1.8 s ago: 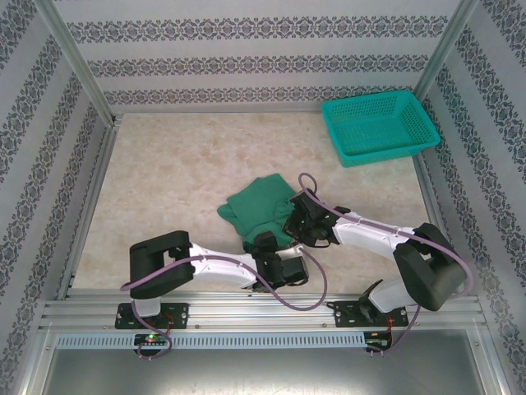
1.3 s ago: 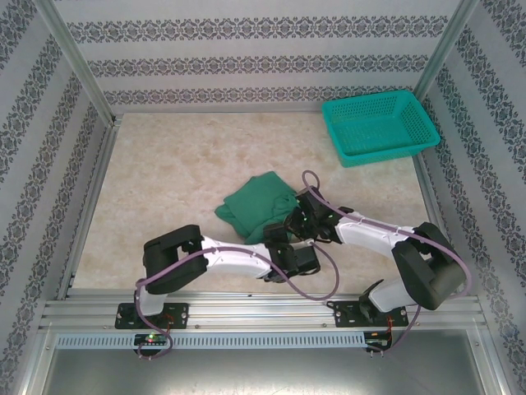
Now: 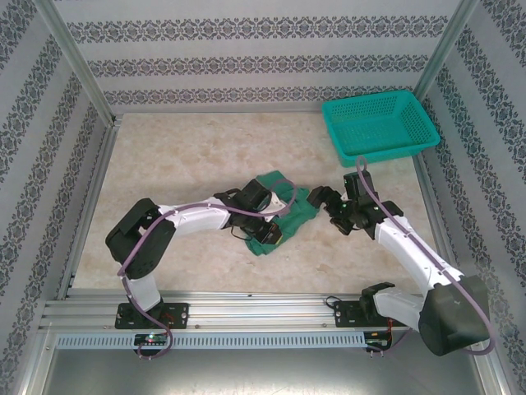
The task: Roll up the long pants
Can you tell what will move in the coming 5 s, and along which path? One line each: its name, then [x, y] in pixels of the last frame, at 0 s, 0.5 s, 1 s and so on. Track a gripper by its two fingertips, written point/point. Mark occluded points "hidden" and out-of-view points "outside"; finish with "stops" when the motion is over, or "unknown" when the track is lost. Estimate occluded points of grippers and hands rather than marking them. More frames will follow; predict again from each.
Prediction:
green long pants: [279, 211] [279, 212] [280, 212] [284, 222] [288, 231] [290, 233] [290, 224] [284, 221] [292, 222] [318, 229] [308, 224]
robot's left gripper: [278, 238]/[279, 239] [285, 236]/[285, 236] [287, 216]/[287, 215] [277, 223]/[277, 222] [260, 203]/[282, 217] [276, 226]/[296, 251] [275, 237]/[292, 262] [280, 230]/[295, 256] [282, 230]/[295, 255] [284, 225]/[301, 248] [283, 229]/[299, 252]
robot's right gripper: [311, 201]/[330, 220] [305, 203]/[324, 222] [297, 201]/[314, 220] [280, 214]/[284, 218] [288, 228]/[294, 233] [293, 233]/[299, 239] [302, 230]/[307, 236] [291, 226]/[296, 233] [300, 226]/[304, 234] [318, 235]/[321, 243] [311, 233]/[314, 241]

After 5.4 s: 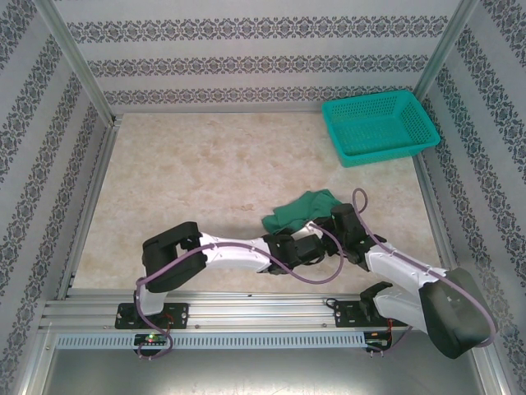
green long pants: [303, 218] [300, 222] [296, 226] [298, 225] [293, 225] [293, 223] [293, 222] [293, 211] [294, 181] [296, 152] [341, 112]
robot's left gripper: [290, 235]/[292, 239] [281, 238]/[285, 243] [276, 240]/[280, 243] [280, 240]/[284, 240] [282, 240]/[285, 238] [281, 238]/[285, 236] [280, 238]/[284, 236] [278, 239]/[281, 237] [254, 199]/[272, 195] [225, 195]/[244, 193] [231, 193]/[249, 190]
robot's right gripper: [310, 227]/[314, 235] [306, 218]/[320, 241] [314, 202]/[326, 225] [303, 215]/[318, 238] [288, 218]/[311, 234] [280, 221]/[306, 233] [279, 224]/[305, 234] [284, 229]/[288, 231] [267, 223]/[272, 226] [285, 173]/[291, 177] [348, 90]/[351, 96]

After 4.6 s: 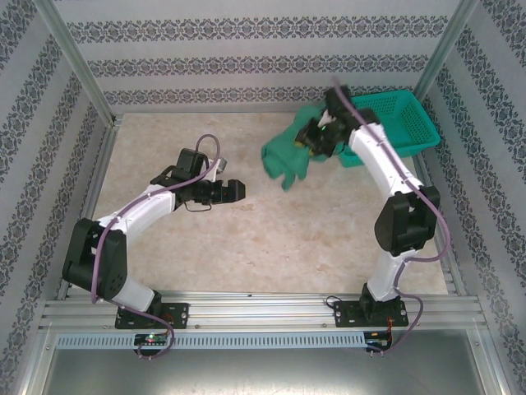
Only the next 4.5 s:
green long pants: [296, 146] [352, 104] [365, 128] [368, 137] [372, 139] stops
robot's left gripper: [225, 196]/[245, 194] [232, 192]/[250, 189] [236, 193]/[253, 190] [229, 195]/[251, 191] [180, 157]/[210, 158] [153, 172]/[182, 171] [151, 184]/[181, 184] [157, 189]/[185, 190] [157, 183]/[185, 184] [158, 184]/[186, 185]
robot's right gripper: [297, 145]/[302, 149] [358, 89]/[362, 95] [368, 121]/[371, 126] [363, 131]/[382, 148] [311, 141]/[342, 139] [310, 177]/[339, 170] [323, 176]/[352, 173] [335, 180]/[362, 178] stops

